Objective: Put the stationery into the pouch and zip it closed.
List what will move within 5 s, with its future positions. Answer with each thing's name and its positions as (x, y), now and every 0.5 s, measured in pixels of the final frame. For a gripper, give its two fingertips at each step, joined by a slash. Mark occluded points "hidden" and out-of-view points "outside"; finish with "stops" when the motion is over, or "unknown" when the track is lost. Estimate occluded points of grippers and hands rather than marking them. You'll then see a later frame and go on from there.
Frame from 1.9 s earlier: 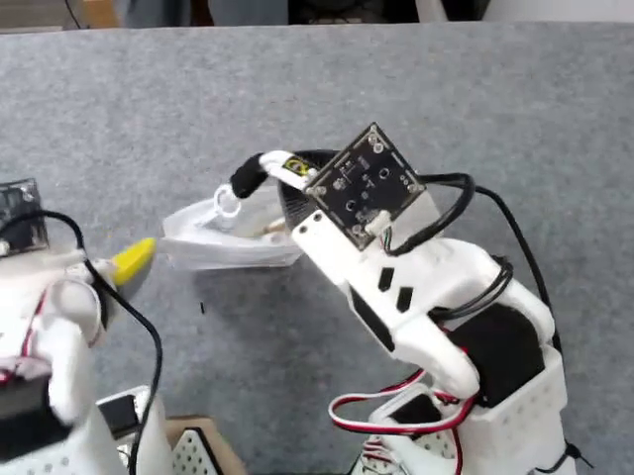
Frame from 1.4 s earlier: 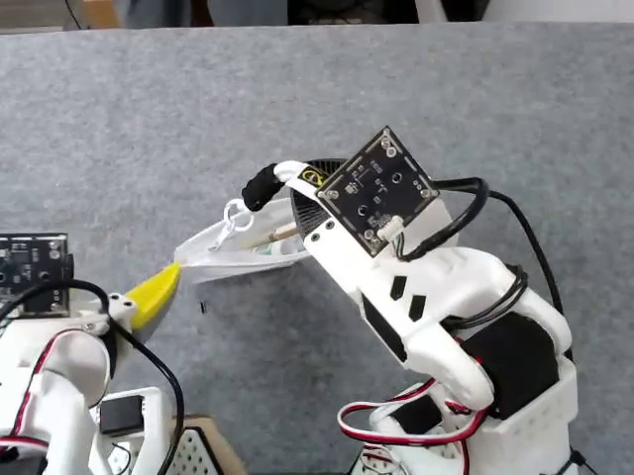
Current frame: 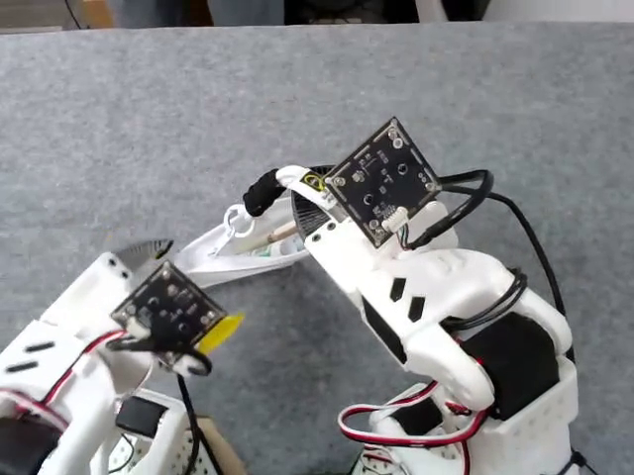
translucent white zipper pouch: (254, 245) (251, 246) (246, 249) (243, 252) (243, 255) (242, 257) (229, 266) (224, 260) (227, 256) (250, 249) (266, 249)
left gripper: (172, 240)/(245, 316) (205, 228)/(251, 288) (226, 233)/(247, 259) (238, 243)/(244, 249) (232, 248)/(238, 254) (226, 253)/(232, 259) (210, 256)/(218, 263) (197, 259)/(207, 267) (201, 255)/(211, 262) (218, 250)/(236, 265) (219, 245)/(248, 266)
right gripper: (293, 182)/(302, 169) (294, 183)/(303, 170) (295, 185)/(304, 173) (300, 185)/(309, 173) (312, 184)/(320, 173) (324, 184)/(331, 172) (342, 181)/(348, 170) (344, 194)/(351, 183) (351, 180)/(359, 168) (349, 151)/(360, 135) (336, 140)/(350, 120)

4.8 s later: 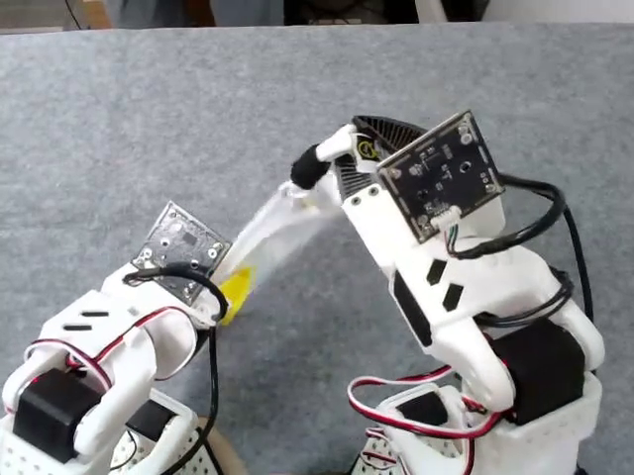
translucent white zipper pouch: (266, 243) (266, 257) (266, 260) (246, 272) (245, 272) (240, 277) (230, 283) (221, 287) (218, 288) (221, 286) (223, 284)
left gripper: (226, 247)/(251, 268) (209, 242)/(244, 263) (204, 240)/(243, 261) (200, 255)/(240, 282) (214, 257)/(252, 288) (221, 249)/(268, 295) (217, 247)/(266, 300) (216, 238)/(267, 290) (219, 236)/(265, 278) (224, 245)/(258, 273) (227, 247)/(258, 271)
right gripper: (340, 139)/(354, 119) (330, 143)/(343, 122) (328, 144)/(341, 123) (297, 157)/(308, 132) (277, 152)/(287, 128) (260, 161)/(267, 138) (256, 170)/(262, 145) (253, 180)/(259, 154) (251, 187)/(257, 161) stops

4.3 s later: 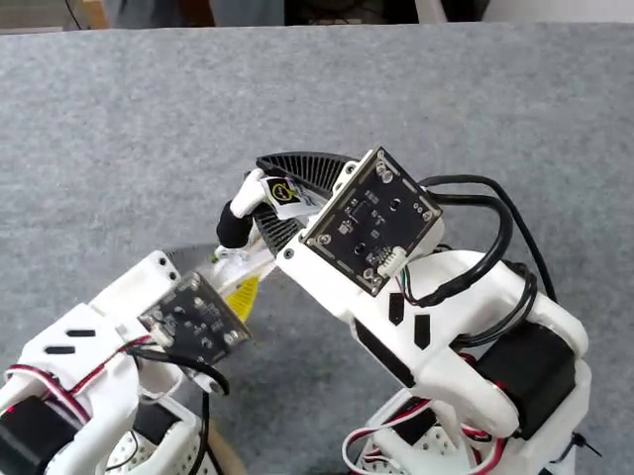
translucent white zipper pouch: (220, 287) (222, 285) (225, 283) (226, 281) (228, 278) (225, 276) (216, 270) (211, 271) (207, 273) (206, 272) (208, 267)
left gripper: (223, 244)/(259, 274) (226, 246)/(258, 272) (228, 247)/(258, 270) (231, 248)/(256, 268) (235, 248)/(252, 265) (206, 256)/(226, 272) (184, 259)/(209, 275) (170, 265)/(198, 280) (158, 271)/(188, 287) (154, 271)/(186, 286) (163, 259)/(194, 274)
right gripper: (251, 187)/(257, 161) (251, 187)/(257, 161) (251, 187)/(257, 161) (258, 182)/(264, 156) (275, 169)/(283, 143) (308, 169)/(318, 152) (345, 165)/(354, 150) (342, 184)/(356, 163) (329, 210)/(350, 181) (301, 242)/(326, 209) (249, 283)/(273, 252)

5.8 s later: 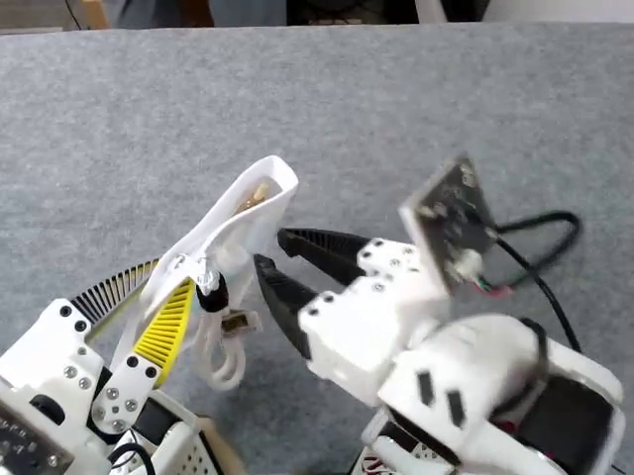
translucent white zipper pouch: (208, 267) (212, 270) (211, 267) (212, 268) (213, 269) (213, 269) (213, 269) (208, 259) (212, 257) (216, 255) (216, 250)
left gripper: (162, 259)/(193, 277) (172, 255)/(199, 276) (170, 255)/(198, 275) (172, 255)/(200, 272) (173, 255)/(202, 270) (172, 255)/(201, 268) (172, 255)/(203, 266) (169, 253)/(200, 263) (178, 248)/(207, 259) (186, 243)/(215, 254) (191, 238)/(219, 248)
right gripper: (257, 255)/(279, 235) (224, 308)/(249, 282) (203, 308)/(225, 276) (202, 307)/(229, 269) (202, 301)/(231, 263) (206, 277)/(227, 255) (207, 275)/(226, 257) (229, 243)/(249, 227) (243, 227)/(262, 208) (257, 211)/(275, 190) (263, 196)/(281, 173)

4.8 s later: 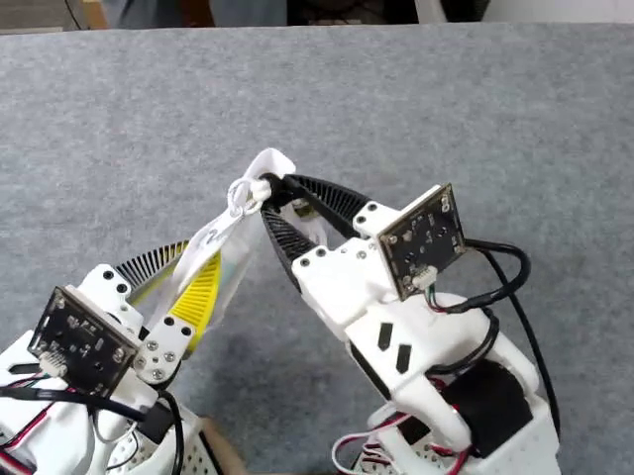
translucent white zipper pouch: (218, 253) (213, 247) (217, 252) (214, 256) (217, 257) (241, 245) (236, 227) (244, 216) (247, 208) (239, 211) (235, 214)
left gripper: (191, 240)/(219, 251) (190, 237)/(217, 246) (184, 244)/(212, 252) (172, 254)/(202, 261) (173, 252)/(203, 258) (225, 200)/(250, 208) (247, 157)/(271, 164) (265, 173)/(296, 183) (267, 185)/(313, 199) (226, 188)/(288, 200) (176, 214)/(244, 225)
right gripper: (266, 201)/(283, 179) (261, 188)/(278, 165) (296, 162)/(311, 141) (333, 144)/(346, 133) (360, 132)/(371, 130) (362, 137)/(372, 135) (373, 149)/(382, 148) (388, 153)/(397, 152) (396, 155)/(405, 154) (394, 168)/(412, 163) (399, 184)/(430, 174)

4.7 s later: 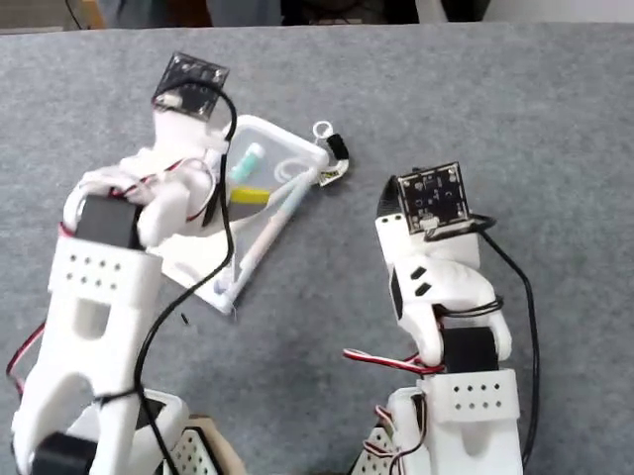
left gripper: (203, 188)/(269, 197) (158, 232)/(227, 243) (151, 268)/(204, 279) (151, 289)/(192, 299) (156, 303)/(186, 312) (162, 318)/(177, 324) (165, 329)/(174, 332) stops
right gripper: (393, 176)/(416, 168) (403, 190)/(439, 177) (433, 227)/(457, 221) (440, 257)/(457, 253) (430, 283)/(443, 280) (422, 306)/(433, 304) (419, 319)/(429, 317) stops

